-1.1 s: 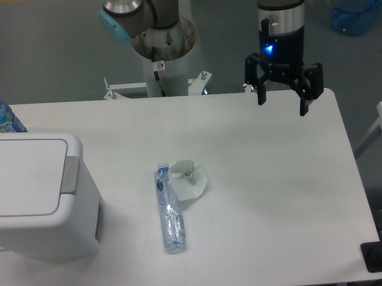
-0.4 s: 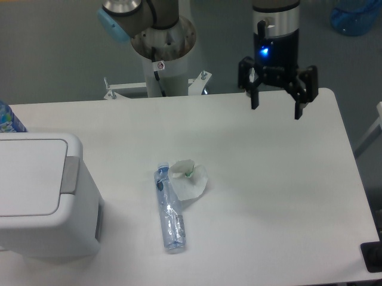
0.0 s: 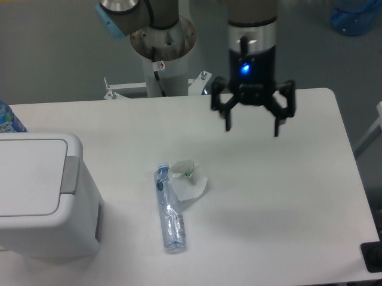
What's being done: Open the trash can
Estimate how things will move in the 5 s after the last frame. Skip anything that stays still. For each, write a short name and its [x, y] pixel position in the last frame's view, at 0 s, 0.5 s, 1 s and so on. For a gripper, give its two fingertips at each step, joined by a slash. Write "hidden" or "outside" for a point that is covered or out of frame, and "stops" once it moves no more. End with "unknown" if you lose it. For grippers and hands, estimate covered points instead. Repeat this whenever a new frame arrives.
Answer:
gripper: [279, 132]/[234, 128] [215, 161]/[168, 160] [163, 167]/[113, 169] [138, 180]/[89, 179] [131, 185]/[83, 183] [128, 187]/[81, 184] [128, 187]/[81, 185] [127, 185]/[79, 183] [121, 184]/[72, 181] stops

